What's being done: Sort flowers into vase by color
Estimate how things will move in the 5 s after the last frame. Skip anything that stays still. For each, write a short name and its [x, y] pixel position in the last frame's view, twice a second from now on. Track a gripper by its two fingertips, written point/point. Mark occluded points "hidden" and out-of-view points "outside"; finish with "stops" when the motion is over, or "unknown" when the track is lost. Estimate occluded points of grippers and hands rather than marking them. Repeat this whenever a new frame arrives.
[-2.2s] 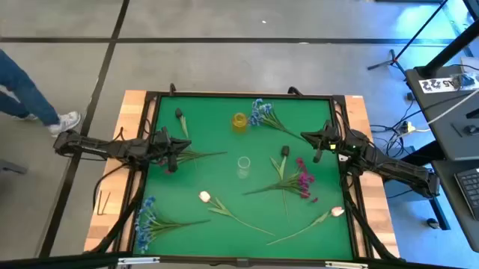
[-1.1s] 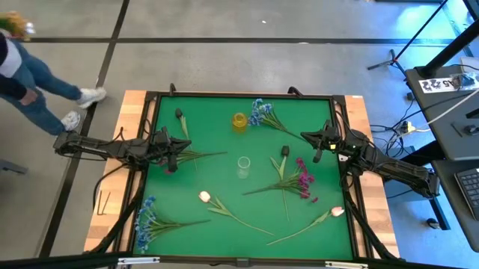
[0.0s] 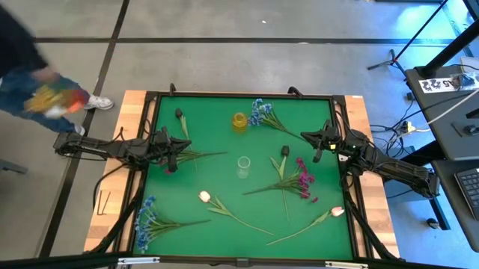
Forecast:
orange and yellow bouquet: [55, 101] hidden [2, 184] hidden hidden hidden hidden [1, 215] hidden hidden hidden
robot's right gripper: [301, 134]/[301, 134] [301, 134]/[301, 134] [301, 134]/[301, 134] [301, 134]/[301, 134] [301, 134]/[301, 134] [303, 131]/[303, 131] [311, 130]/[311, 130] [297, 140]/[297, 140] [295, 163]/[295, 162] [289, 186]/[289, 185] [286, 191]/[285, 184]

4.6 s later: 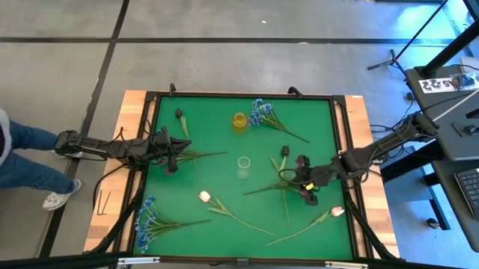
purple flower bunch: [291, 182] [291, 182] [291, 182] [290, 182] [290, 181] [292, 171] [289, 163] [285, 159] stops
robot's left gripper: [191, 142]/[191, 142] [191, 142]/[191, 142] [191, 142]/[191, 142] [190, 139]/[190, 139] [190, 140]/[190, 140] [191, 141]/[191, 142] [211, 144]/[211, 144] [231, 148]/[231, 155] [243, 156]/[243, 164] stops
robot's right gripper: [288, 187]/[288, 186] [286, 188]/[285, 181] [287, 186]/[287, 178] [287, 182]/[287, 181] [289, 179]/[289, 179] [293, 170]/[293, 170] [291, 161]/[291, 161] [286, 159]/[286, 159] [281, 157]/[281, 157] stops

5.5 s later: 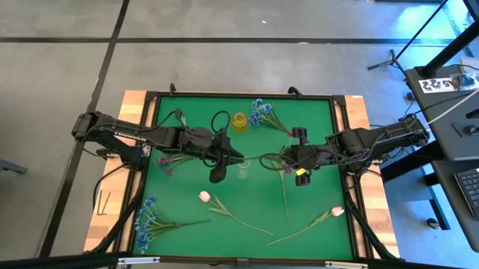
purple flower bunch: [282, 157] [284, 162] [282, 144] [280, 127] [281, 124] [283, 125] [288, 130] [290, 130] [297, 134] stops
robot's left gripper: [243, 158]/[243, 162] [243, 160]/[243, 161] [241, 152]/[241, 153] [233, 136]/[233, 137] [231, 125]/[231, 125] [230, 139]/[230, 139] [238, 145]/[238, 145] [239, 145]/[239, 146] [248, 148]/[248, 149] stops
robot's right gripper: [281, 157]/[281, 157] [281, 160]/[281, 158] [285, 155]/[285, 150] [298, 146]/[299, 141] [297, 157]/[297, 152] [290, 154]/[291, 149] [270, 155]/[270, 145] [278, 145]/[279, 130] [264, 144]/[265, 129] [264, 142]/[265, 131] [263, 139]/[263, 138]

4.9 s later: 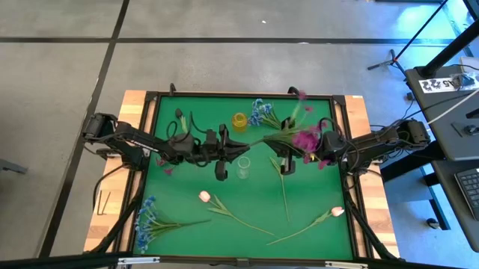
purple flower bunch: [295, 135] [291, 136] [288, 134] [279, 128] [271, 106] [259, 104] [254, 107] [249, 111] [245, 114] [241, 117] [241, 117]
robot's left gripper: [249, 147]/[249, 149] [246, 145]/[247, 153] [236, 142]/[238, 151] [223, 134]/[227, 142] [221, 134]/[226, 142] [210, 132]/[214, 139] [207, 133]/[212, 140] [207, 133]/[212, 140] [205, 133]/[210, 140] [204, 134]/[209, 141] [197, 131]/[202, 138]
robot's right gripper: [263, 138]/[263, 137] [261, 138]/[261, 138] [262, 130]/[262, 129] [259, 119]/[260, 118] [256, 102]/[257, 101] [248, 108]/[249, 107] [247, 111]/[248, 109] [247, 117]/[252, 107] [252, 122]/[258, 108] [270, 119]/[275, 104] [281, 133]/[287, 119]

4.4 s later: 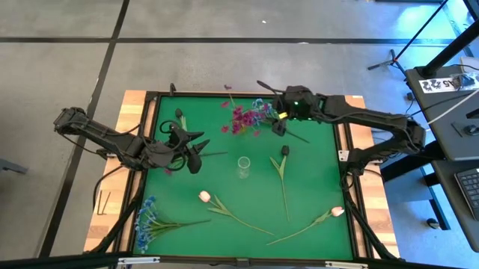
robot's left gripper: [205, 134]/[209, 141] [199, 132]/[204, 139] [194, 132]/[199, 138] [196, 142]/[201, 148] stops
robot's right gripper: [265, 118]/[271, 104] [281, 128]/[287, 114] [281, 153]/[284, 139] [284, 167]/[288, 153] [285, 161]/[291, 149] [283, 164]/[289, 153] [281, 169]/[288, 160] [281, 176]/[289, 166] [280, 179]/[289, 168] [285, 173]/[294, 162] [290, 171]/[295, 163]

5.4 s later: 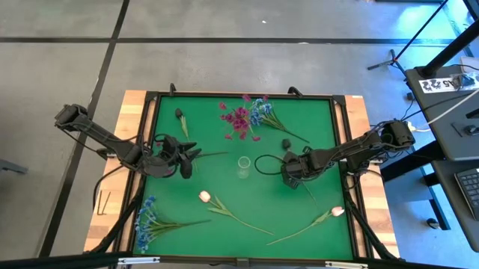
black tulip: [292, 166] [291, 164] [288, 156] [275, 146] [274, 140] [271, 136] [255, 139] [249, 140] [245, 141] [242, 142] [230, 133]
robot's left gripper: [197, 144]/[201, 150] [199, 146]/[203, 152] [199, 146]/[204, 152] [208, 151]/[209, 159] [205, 148]/[205, 158] [227, 143]/[228, 153] [246, 143]/[247, 153] [247, 147]/[248, 156] [247, 150]/[248, 156] [247, 155]/[247, 155] [240, 146]/[240, 146]
robot's right gripper: [292, 170]/[295, 166] [293, 168]/[293, 168] [290, 163]/[290, 163] [278, 156]/[278, 156] [276, 148]/[276, 147] [272, 148]/[272, 148] [261, 149]/[261, 148] [247, 151]/[247, 151] [243, 153]/[243, 152] [243, 153]/[243, 153] [254, 156]/[255, 144]

